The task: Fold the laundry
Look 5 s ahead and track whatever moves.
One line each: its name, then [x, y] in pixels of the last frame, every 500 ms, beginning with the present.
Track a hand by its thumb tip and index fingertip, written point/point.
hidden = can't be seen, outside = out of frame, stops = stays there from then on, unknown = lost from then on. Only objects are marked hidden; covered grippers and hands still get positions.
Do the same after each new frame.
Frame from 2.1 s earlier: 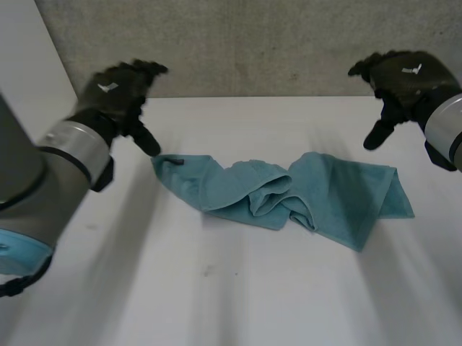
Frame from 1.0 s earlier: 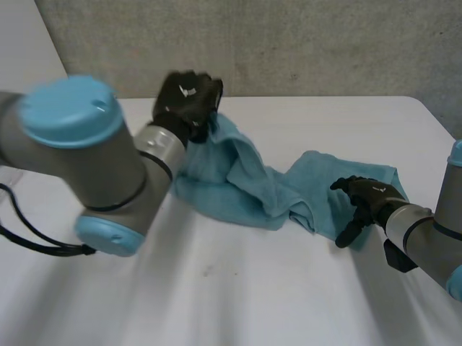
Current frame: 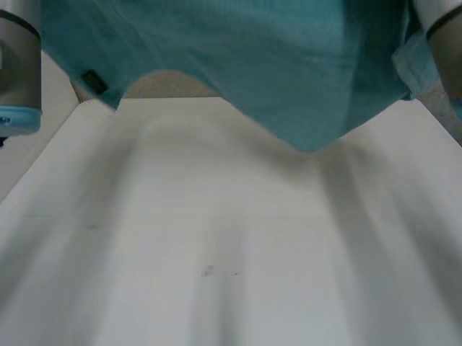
teal towel: [245, 54] [224, 151] [210, 170] [200, 171] [199, 172] [199, 172] [206, 169] [224, 163] [234, 160] [233, 160] [234, 169]
left hand: outside [96, 143]/[108, 121] [73, 133]/[81, 111] [56, 128]/[62, 107] [55, 128]/[60, 108] [57, 130]/[62, 110] [64, 131]/[70, 111] [79, 131]/[85, 111] [93, 141]/[100, 121] [108, 166]/[115, 149] [106, 175]/[113, 159]
right hand: outside [334, 205]/[329, 168] [337, 220]/[326, 178] [317, 236]/[306, 201] [312, 235]/[303, 208] [315, 215]/[308, 193] [345, 177]/[334, 159] [400, 137]/[383, 119] [419, 131]/[400, 112] [383, 175]/[368, 156] [382, 180]/[366, 160]

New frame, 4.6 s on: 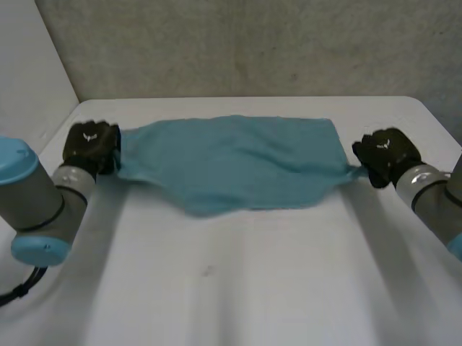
teal towel: [232, 160] [235, 171] [237, 183] [237, 188] [237, 188] [237, 188] [256, 192] [287, 199] [267, 197] [235, 202] [235, 202]
left hand: [110, 171]/[118, 155] [104, 176]/[112, 160] [98, 180]/[106, 165] [98, 174]/[109, 135] [95, 176]/[111, 121] [88, 179]/[102, 127] [81, 176]/[92, 123] [73, 173]/[85, 115] [71, 172]/[84, 109] [81, 180]/[97, 118] [174, 188]/[195, 128]
right hand: [376, 184]/[362, 164] [383, 179]/[367, 159] [390, 174]/[372, 154] [387, 166]/[371, 131] [394, 179]/[378, 131] [397, 207]/[381, 166] outside outside [326, 123]/[313, 102] [181, 213]/[144, 174] [309, 216]/[287, 161]

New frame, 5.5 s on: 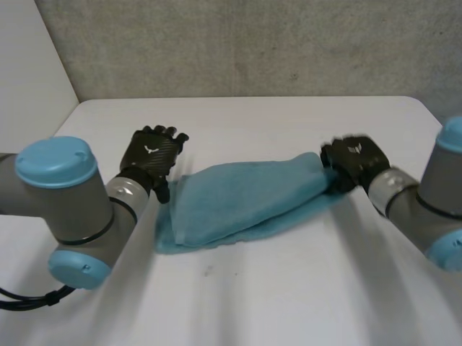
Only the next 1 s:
teal towel: [244, 202] [216, 206] [212, 208]
left hand: [164, 200]/[185, 137] [139, 175]/[153, 107] [172, 197]/[181, 132]
right hand: [334, 189]/[325, 163] [229, 189]/[204, 141] [236, 199]/[212, 141]

